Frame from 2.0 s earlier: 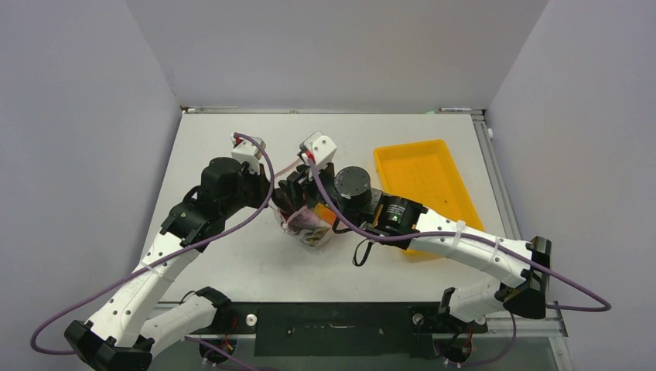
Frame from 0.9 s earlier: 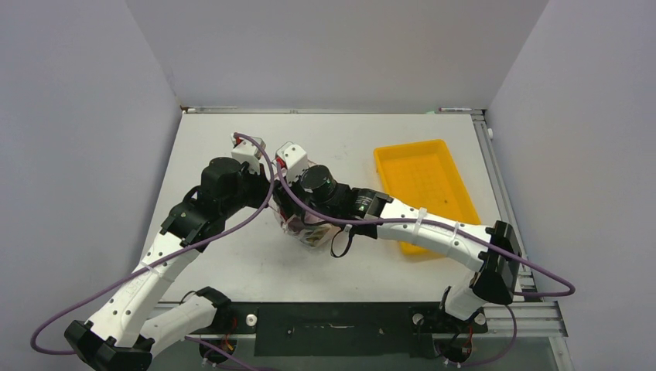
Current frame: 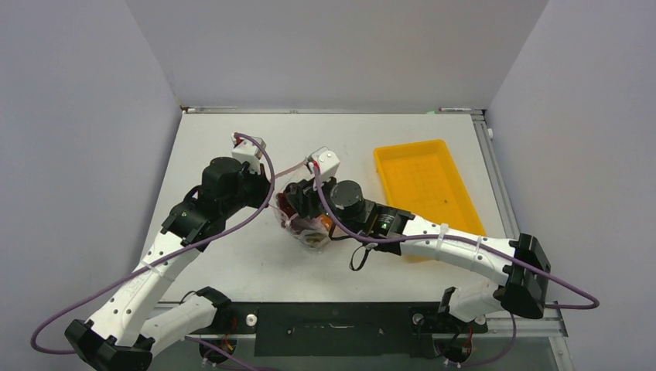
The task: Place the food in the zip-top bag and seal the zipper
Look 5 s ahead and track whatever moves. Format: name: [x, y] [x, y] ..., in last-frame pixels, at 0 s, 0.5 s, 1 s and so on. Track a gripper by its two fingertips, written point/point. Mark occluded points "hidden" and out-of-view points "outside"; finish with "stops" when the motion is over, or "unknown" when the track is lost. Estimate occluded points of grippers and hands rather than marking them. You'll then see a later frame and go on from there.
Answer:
robot's left gripper: [273, 187]/[273, 187] [273, 187]/[273, 187] [273, 187]/[273, 187] [274, 188]/[274, 188] [275, 189]/[275, 189] [278, 190]/[278, 190] [281, 192]/[281, 192] [282, 193]/[282, 193] [283, 193]/[283, 193] [283, 188]/[283, 188] [288, 181]/[288, 181]
robot's right gripper: [289, 193]/[298, 187] [304, 197]/[312, 192] [317, 204]/[325, 198] [322, 211]/[329, 204] [332, 223]/[338, 216] [325, 228]/[332, 221] [322, 224]/[332, 215] [312, 202]/[330, 187] [323, 209]/[333, 202] [330, 196]/[330, 196] [328, 174]/[328, 174]

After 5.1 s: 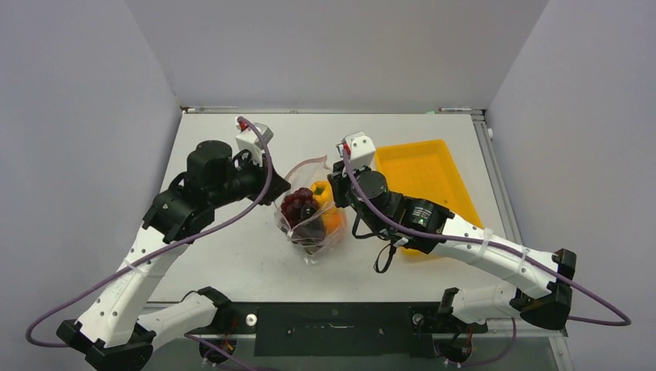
robot's left gripper: [291, 185]/[291, 185] [310, 210]/[310, 210] [312, 202]/[312, 202] [310, 204]/[310, 204] [305, 200]/[305, 200] stops
robot's right gripper: [329, 175]/[329, 175] [329, 180]/[330, 180] [307, 168]/[307, 167] [294, 175]/[294, 175] [296, 176]/[311, 167] [324, 194]/[340, 181] [326, 229]/[340, 214] [322, 240]/[334, 227] [318, 245]/[327, 237] [326, 234]/[331, 231] [324, 231]/[325, 231]

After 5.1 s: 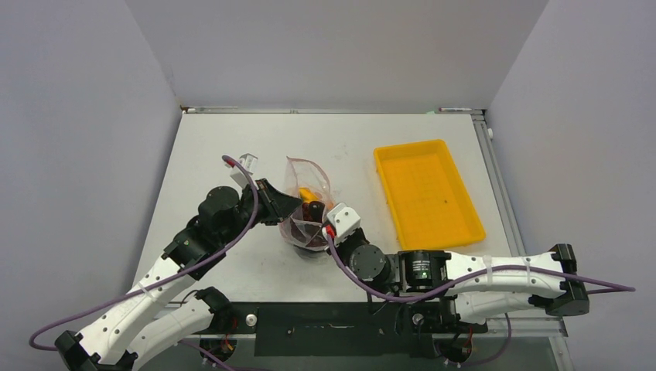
clear zip-top bag of food: [309, 212] [317, 229] [322, 247] [324, 255] [326, 258] [324, 259] stops
robot's left gripper: [301, 201]/[302, 200] [278, 184]/[288, 185] [265, 181]/[282, 191] [297, 209]/[305, 232] [311, 222]/[313, 251] [318, 230]/[318, 247] [318, 240]/[318, 240] [314, 243]/[314, 243] [314, 245]/[314, 245] [314, 245]/[314, 245] [314, 236]/[314, 253]
robot's right gripper: [323, 231]/[324, 230] [324, 218]/[325, 217] [319, 225]/[320, 224] [314, 239]/[314, 238] [320, 243]/[320, 242] [324, 242]/[324, 242] [323, 240]/[323, 239] [322, 250]/[324, 236] [317, 250]/[318, 238] [314, 245]/[315, 244] [312, 246]/[312, 245]

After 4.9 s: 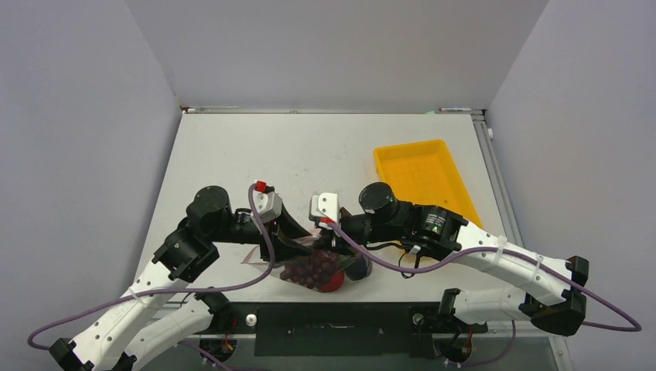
clear zip-top bag of food: [320, 261] [319, 261] [319, 261] [319, 261] [321, 261] [327, 262] [336, 262] [339, 268] stops
robot's left gripper: [314, 240]/[314, 250] [316, 228]/[316, 250] [318, 229]/[318, 243] [320, 236]/[320, 241] [319, 238]/[319, 238] [318, 236]/[318, 236] [318, 235]/[318, 235] [316, 239]/[316, 239] stops
robot's right gripper: [312, 245]/[312, 245] [312, 246]/[312, 246] [313, 246]/[313, 246] [313, 246]/[313, 246] [313, 246]/[313, 245] [321, 239]/[321, 238] [325, 236]/[325, 235] [322, 241]/[323, 237] [315, 241]/[315, 236] [316, 241]/[316, 240] [326, 233]/[326, 232]

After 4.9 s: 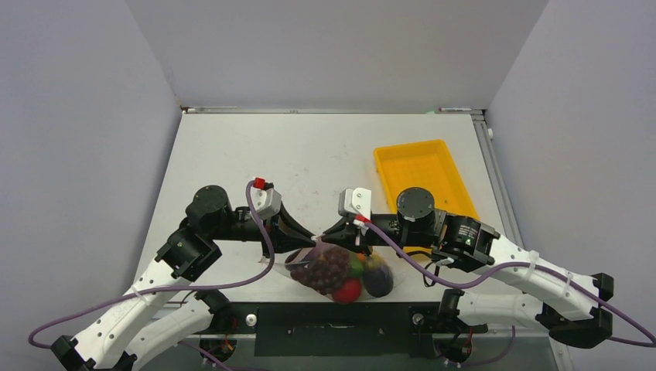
clear zip-top bag of food: [339, 270] [333, 263] [330, 262] [330, 263] [331, 262] [333, 260] [340, 251] [345, 235] [358, 222] [366, 212] [376, 203]
robot's left gripper: [316, 241]/[316, 241] [316, 238]/[316, 238] [315, 242]/[315, 243] [315, 240]/[315, 240] [315, 242]/[315, 242] [316, 240]/[316, 240] [314, 234]/[314, 234] [309, 226]/[309, 226] [302, 223]/[302, 223] [297, 219]/[297, 220] [285, 213]/[292, 222]
robot's right gripper: [322, 237]/[322, 237] [341, 216]/[341, 215] [356, 195]/[360, 189] [323, 233]/[329, 207] [318, 246]/[320, 229] [321, 239]/[321, 238] [344, 217]/[344, 216] [353, 201]/[353, 201] [372, 181]/[373, 181] [380, 174]/[380, 174] [394, 167]/[394, 167]

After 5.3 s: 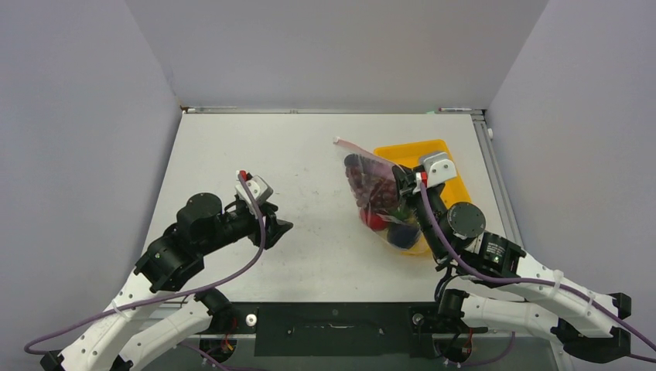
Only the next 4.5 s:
clear zip-top bag of food: [383, 197] [361, 199] [340, 177] [339, 160] [331, 169] [325, 188] [323, 196] stops
robot's left gripper: [280, 210]/[292, 223] [274, 207]/[296, 230] [272, 212]/[295, 233] [270, 211]/[293, 232] [269, 211]/[293, 231] [267, 210]/[291, 229] [263, 210]/[289, 223] [260, 204]/[289, 210] [254, 195]/[284, 198] [248, 191]/[279, 194]
robot's right gripper: [394, 166]/[394, 166] [366, 158]/[366, 158] [344, 135]/[345, 135] [338, 116]/[338, 115] [307, 154]/[307, 153] [300, 200]/[303, 195] [305, 196]/[325, 175] [330, 181]/[358, 166] [357, 187]/[385, 178] [375, 188]/[404, 179]

